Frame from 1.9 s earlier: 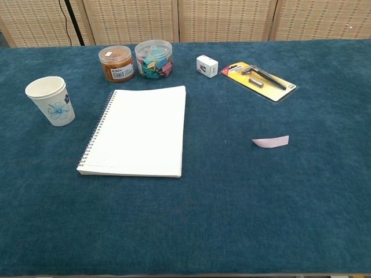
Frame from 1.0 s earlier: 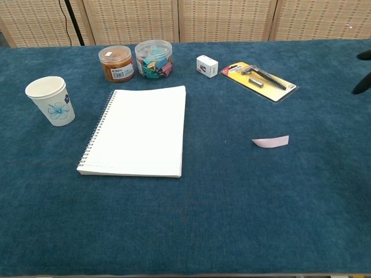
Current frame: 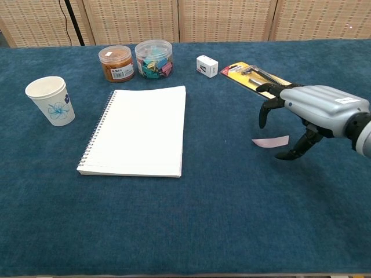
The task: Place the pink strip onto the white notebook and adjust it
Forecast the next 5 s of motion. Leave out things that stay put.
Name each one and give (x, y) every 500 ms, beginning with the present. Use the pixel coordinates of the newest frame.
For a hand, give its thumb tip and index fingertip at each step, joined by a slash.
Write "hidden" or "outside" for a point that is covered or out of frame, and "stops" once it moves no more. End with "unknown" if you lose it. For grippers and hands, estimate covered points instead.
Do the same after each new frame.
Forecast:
pink paper strip: (271, 142) (271, 142) (271, 142) (271, 142) (271, 142) (270, 140) (236, 122) (178, 128) (155, 140) (137, 133) (147, 132)
right robot hand: (275, 156)/(261, 127) (269, 148)/(261, 132) (269, 145)/(265, 135) (269, 143)/(267, 137) (268, 145)/(267, 141) (267, 144)/(267, 141) (234, 125)/(234, 122) (176, 131)/(176, 129) (154, 142)/(154, 140) (137, 136)/(136, 133) (147, 133)/(124, 98)

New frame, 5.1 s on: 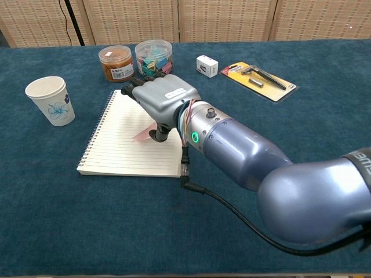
pink paper strip: (148, 131) (148, 131) (148, 131) (148, 131) (148, 131) (148, 131) (148, 131) (148, 131) (148, 131) (150, 134) (154, 138)
right robot hand: (150, 133)/(122, 92) (177, 104)/(143, 47) (299, 96)/(257, 19) outside outside outside outside outside outside outside outside
left robot hand: outside outside outside (0, 152)/(49, 92) (27, 160)/(79, 99) (50, 163)/(100, 103) (73, 160)/(115, 109) (99, 169)/(137, 121) (108, 171)/(141, 130) (120, 174)/(153, 132) (125, 181)/(159, 138)

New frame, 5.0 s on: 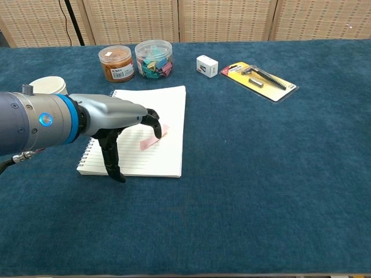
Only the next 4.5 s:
left robot hand: (125, 181)/(159, 138) (114, 186)/(150, 143) (108, 189)/(146, 146) (101, 188)/(139, 145) (102, 192)/(142, 148) (101, 191)/(140, 148) (104, 197)/(145, 152) (97, 191)/(136, 147) (100, 195)/(140, 150) (95, 174)/(138, 123)

